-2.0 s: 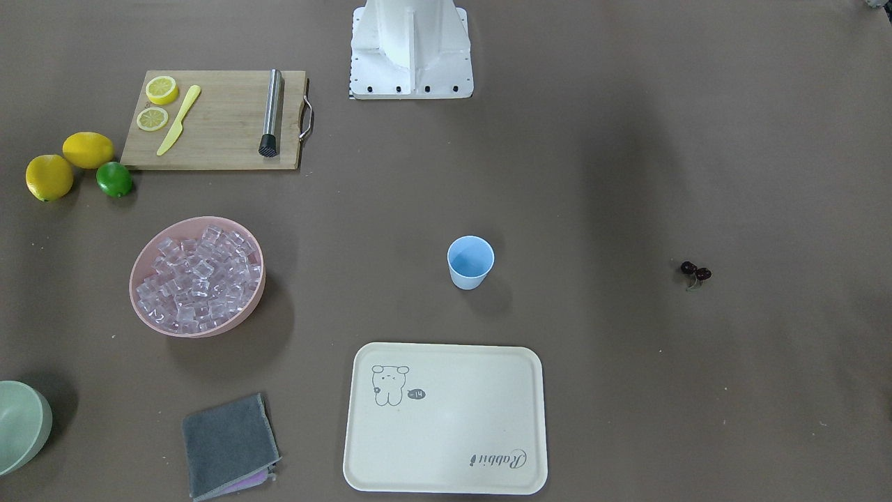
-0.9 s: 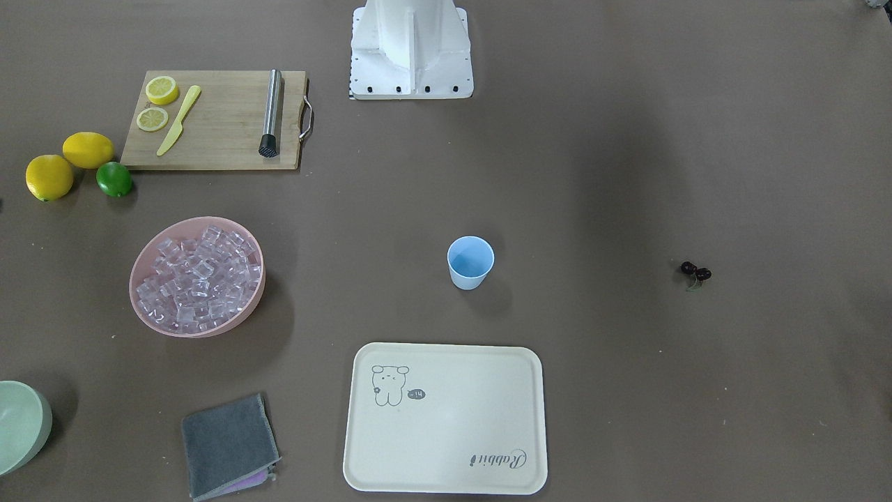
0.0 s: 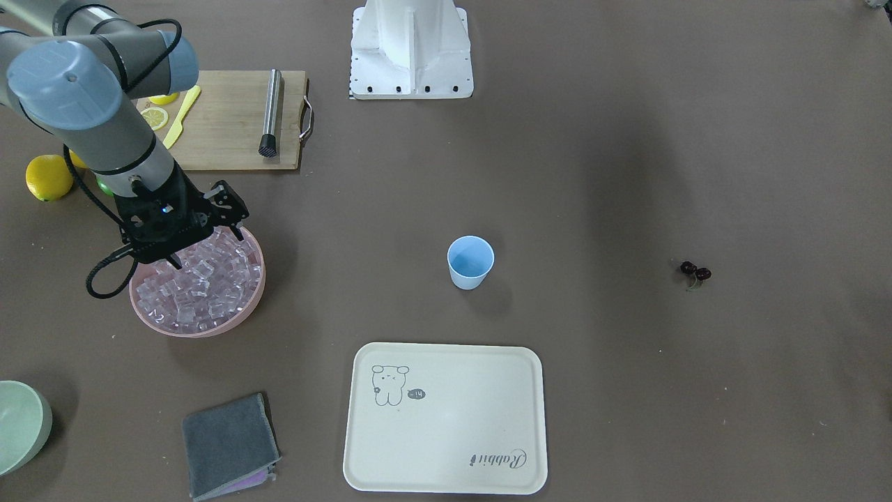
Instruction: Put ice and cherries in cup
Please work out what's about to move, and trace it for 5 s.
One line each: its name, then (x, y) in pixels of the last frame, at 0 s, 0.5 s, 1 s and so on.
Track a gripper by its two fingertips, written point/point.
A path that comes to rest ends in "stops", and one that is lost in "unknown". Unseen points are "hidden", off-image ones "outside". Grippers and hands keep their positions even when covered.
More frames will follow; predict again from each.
clear ice cube: (203, 286) (203, 286) (203, 286) (203, 286) (203, 286) (207, 285) (211, 283) (216, 282) (332, 268) (455, 254) (479, 257)
robot's right gripper: (238, 237)/(182, 263) (232, 270)/(189, 290) (222, 272)/(183, 289) (222, 273)/(185, 289) (220, 276)/(193, 288) (212, 280)/(196, 287) (210, 281)/(196, 287) (221, 271)/(206, 278) (341, 232)/(326, 238) (479, 238)/(465, 243) (488, 245)/(475, 250)

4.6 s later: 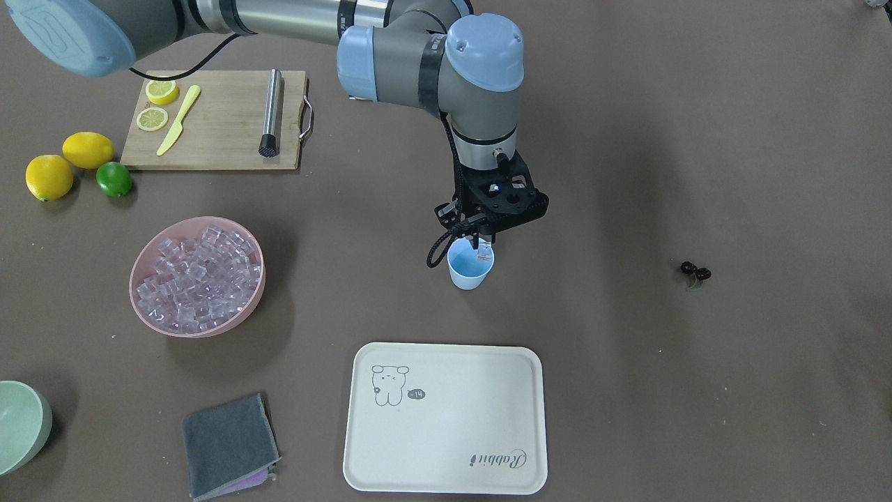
clear ice cube: (484, 251) (478, 259) (472, 268) stops
robot's right gripper: (489, 242)/(476, 246) (484, 245)/(471, 249) (481, 246)/(461, 253) (412, 257)/(361, 281) (253, 238)/(202, 268) (233, 248)/(183, 264) (222, 262)/(171, 272) (223, 282)/(174, 290) (219, 278)/(169, 285) (233, 264)/(182, 272) (240, 259)/(186, 267)

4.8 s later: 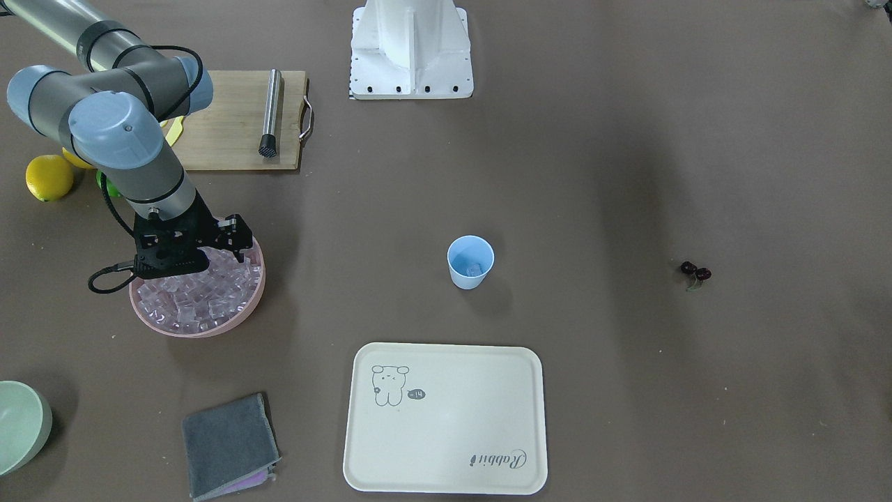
clear ice cube: (203, 272) (203, 272) (203, 272) (204, 272) (204, 273) (214, 272) (294, 265) (374, 257) (429, 254) (445, 259) (461, 264)
robot's right gripper: (240, 260)/(188, 268) (236, 262)/(183, 269) (226, 269)/(183, 274) (227, 268)/(189, 273) (224, 269)/(192, 273) (217, 272)/(198, 275) (226, 262)/(205, 265) (336, 247)/(315, 249) (462, 252)/(442, 254) (482, 253)/(463, 255) (484, 251)/(463, 253)

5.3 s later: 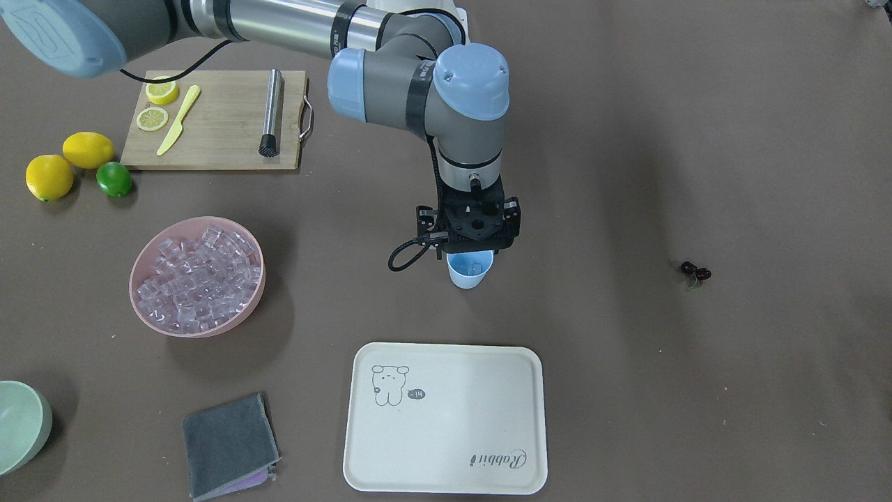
clear ice cube: (201, 311) hidden hidden hidden hidden (200, 311) (199, 312) (254, 294) (325, 271) (408, 258) (456, 258)
robot's right gripper: (490, 253)/(444, 258) (370, 280)/(307, 289) (268, 295)/(207, 308) (233, 303)/(174, 321) (221, 305)/(168, 325) (221, 304)/(174, 323) (208, 312)/(191, 318) (207, 289)/(191, 295) (292, 259)/(275, 264) (429, 270)/(414, 273) (470, 255)/(456, 258)

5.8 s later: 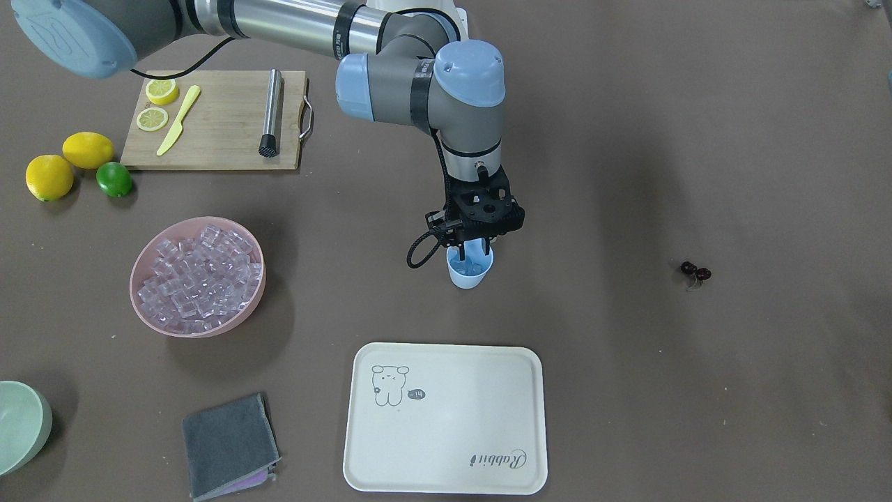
pair of dark cherries: (695, 272) (695, 272) (695, 272) (695, 272) (695, 273) (697, 273) (628, 269) (547, 263) (475, 258) stops
robot's left gripper: outside (816, 265)/(763, 256) (735, 282)/(688, 274) (719, 285)/(676, 278) (711, 280)/(684, 276) (701, 277)/(687, 275) (668, 288)/(658, 286) (546, 288)/(535, 287) (476, 259)/(466, 258) (473, 256)/(461, 254) (520, 267)/(473, 259)
robot's right gripper: (484, 254)/(465, 258) (460, 263)/(404, 274) (265, 271)/(198, 290) (146, 261)/(73, 285) (147, 257)/(75, 281) (154, 254)/(83, 277) (145, 249)/(76, 273) (92, 241)/(22, 270) (7, 253)/outside outside outside

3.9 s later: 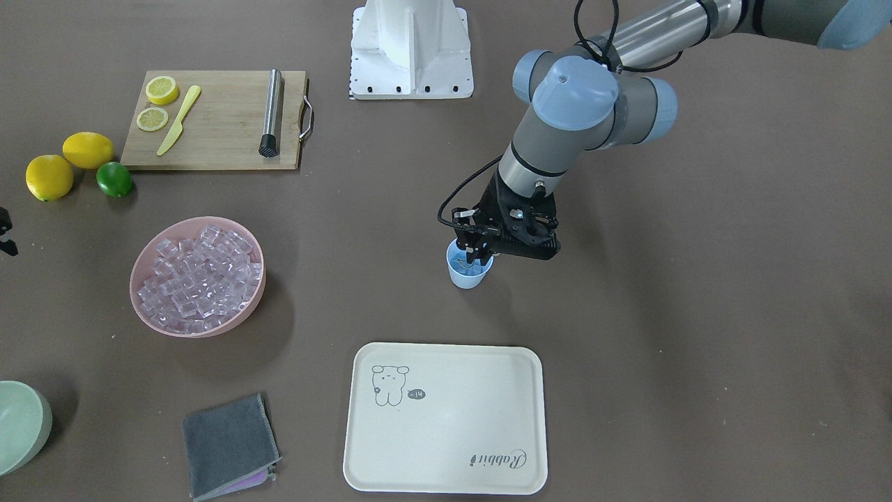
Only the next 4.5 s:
robot's left gripper: (481, 262)/(470, 260) (472, 256)/(461, 254) (509, 265)/(465, 257) (700, 270)/(650, 263) (891, 213)/(846, 210) outside outside outside outside outside
robot's right gripper: (18, 251)/outside outside outside outside outside outside outside outside outside outside

